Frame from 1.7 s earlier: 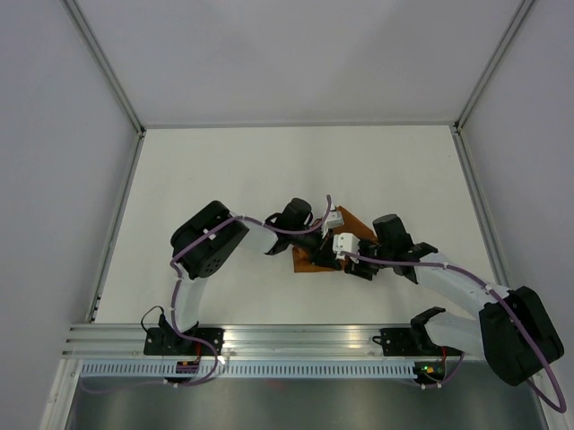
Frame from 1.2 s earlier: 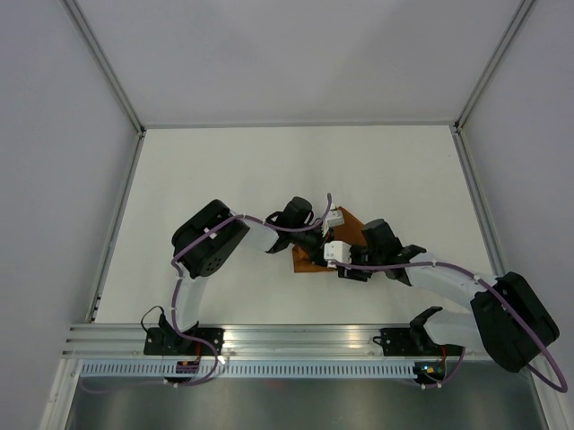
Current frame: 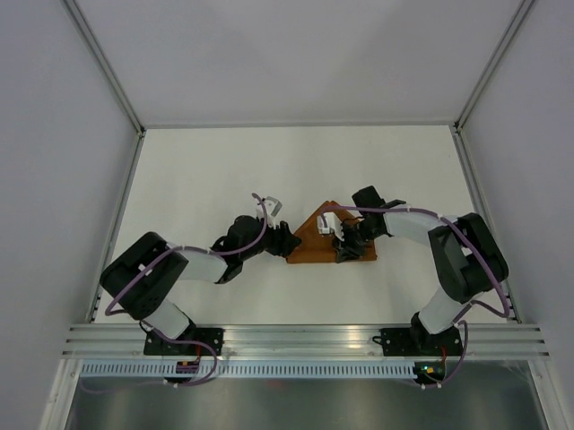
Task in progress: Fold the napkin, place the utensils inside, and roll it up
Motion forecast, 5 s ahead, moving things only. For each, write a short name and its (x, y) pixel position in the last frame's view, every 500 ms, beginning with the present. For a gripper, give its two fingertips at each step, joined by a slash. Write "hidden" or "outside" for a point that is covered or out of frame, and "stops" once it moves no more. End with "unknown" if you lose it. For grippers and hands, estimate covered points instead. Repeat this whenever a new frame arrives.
brown cloth napkin: (332, 239) (332, 237) (332, 237) (332, 237) (335, 238) (338, 241) (344, 245) (344, 246) (341, 246) (338, 245) (336, 245)
robot's left gripper: (288, 233)/(301, 239) (316, 240)/(329, 262) (327, 245)/(335, 273) (328, 242)/(333, 259) (334, 253)/(335, 257) (338, 253)/(338, 256) (345, 263)/(345, 265) (342, 260)/(342, 261) (339, 260)/(340, 260) stops
robot's right gripper: (337, 259)/(336, 255) (337, 257)/(336, 254) (337, 257)/(336, 254) (337, 257)/(336, 254) (338, 257)/(338, 254) (345, 254)/(345, 245) (360, 246)/(365, 232) (358, 247)/(363, 233) (351, 265)/(352, 250) (342, 272)/(341, 258) (342, 272)/(341, 257)

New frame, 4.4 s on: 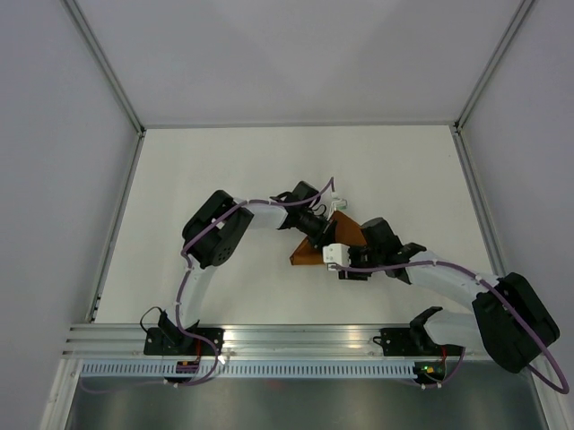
robot's left gripper: (337, 260)/(337, 261) (335, 260)/(336, 260) (333, 263)/(334, 263) (332, 266)/(332, 266) (331, 266)/(332, 266) (325, 257)/(330, 258) (296, 231)/(305, 233) (287, 226)/(308, 241) (317, 238)/(331, 266) (329, 253)/(336, 278) (336, 264)/(337, 269)
robot's right gripper: (343, 272)/(342, 259) (341, 272)/(341, 257) (341, 265)/(342, 250) (340, 268)/(340, 253) (337, 264)/(337, 259) (337, 261)/(336, 256) (338, 258)/(337, 254) (338, 260)/(337, 257) (340, 267)/(339, 264) stops

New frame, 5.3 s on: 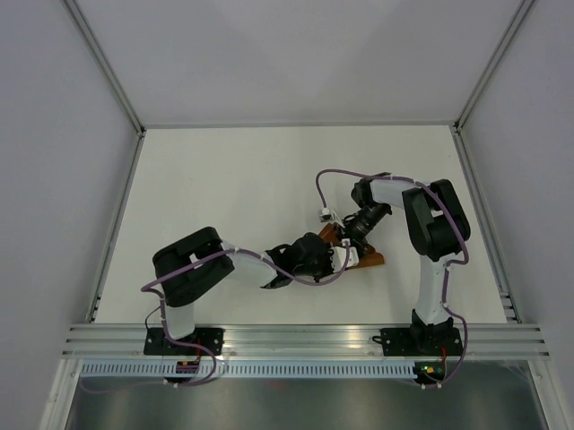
brown cloth napkin: (337, 253) (341, 250) (342, 249) (342, 250) (340, 252) (337, 253) (331, 249) (326, 247) (328, 249) (331, 253) (333, 256)
robot's left gripper: (338, 264)/(339, 268) (343, 259)/(344, 262) (344, 258)/(345, 259) (343, 260)/(344, 261) (342, 263)/(343, 264) (339, 264)/(341, 265) (324, 251)/(331, 252) (294, 228)/(305, 229) (296, 231)/(311, 244) (325, 252)/(334, 273) (330, 256)/(334, 268)
robot's right gripper: (343, 268)/(342, 263) (351, 232)/(354, 222) (364, 239)/(367, 225) (354, 273)/(355, 256) (348, 269)/(348, 253) (345, 264)/(344, 256) (338, 258)/(337, 252) (334, 253)/(333, 249) (335, 256)/(334, 252) (337, 263)/(336, 260) (338, 265)/(337, 262)

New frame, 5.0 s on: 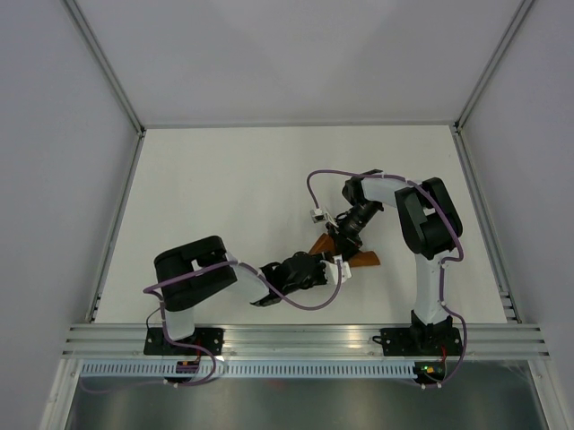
robot's left gripper: (330, 257)/(333, 267) (335, 260)/(337, 267) (341, 257)/(342, 261) (340, 255)/(341, 257) (339, 254)/(340, 256) (335, 258)/(336, 259) (332, 262)/(334, 263) (327, 258)/(331, 260) (311, 243)/(316, 245) (273, 221)/(283, 226) (288, 230)/(300, 242)
robot's right gripper: (338, 265)/(337, 262) (340, 266)/(339, 261) (343, 249)/(345, 230) (359, 232)/(368, 211) (358, 262)/(362, 236) (346, 266)/(346, 242) (339, 261)/(339, 243) (336, 257)/(336, 251) (333, 255)/(332, 250) stops

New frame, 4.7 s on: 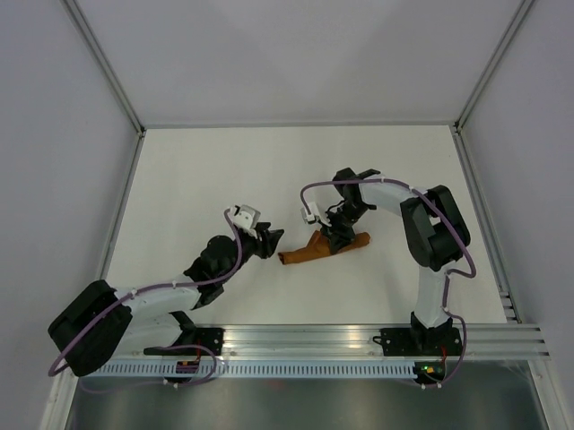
brown cloth napkin: (324, 248) (327, 252) (332, 259) (335, 261) (337, 261) (339, 261) (342, 260) (341, 260) (340, 259) (340, 258) (335, 255)
robot's left gripper: (272, 223)/(283, 229) (308, 241)/(317, 255) (324, 252)/(330, 268) (329, 256)/(334, 271) (334, 265)/(335, 266) (337, 265)/(338, 266) (339, 262)/(339, 263) (338, 260)/(339, 261) (340, 260)/(340, 261) (338, 259)/(340, 262) (317, 244)/(323, 248)
robot's right gripper: (332, 253)/(330, 249) (333, 258)/(332, 255) (337, 264)/(336, 261) (339, 266)/(338, 263) (340, 267)/(339, 264) (341, 258)/(340, 244) (359, 230)/(366, 212) (358, 256)/(362, 235) (347, 265)/(348, 244) (346, 261)/(346, 254) (341, 257)/(341, 251)

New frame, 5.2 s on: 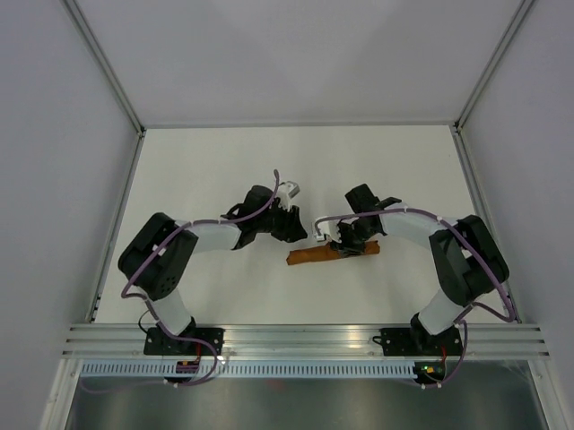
brown cloth napkin: (333, 253) (333, 249) (334, 252) (334, 253) (336, 254) (338, 252) (340, 250) (344, 248) (349, 246) (354, 241) (358, 236)
robot's left gripper: (300, 231)/(307, 235) (281, 226)/(293, 233) (312, 235)/(323, 252) (329, 247)/(335, 266) (337, 253)/(339, 260) (340, 255)/(341, 259) (340, 252)/(341, 254) (345, 249)/(347, 251) (349, 246)/(352, 249) (352, 243)/(357, 246) (358, 234)/(367, 236)
robot's right gripper: (340, 255)/(339, 250) (340, 252)/(339, 249) (340, 254)/(339, 251) (341, 257)/(340, 254) (341, 258)/(341, 255) (344, 259)/(344, 249) (353, 214)/(360, 201) (373, 222)/(378, 215) (377, 242)/(380, 239) (372, 244)/(375, 242) (367, 228)/(370, 226)

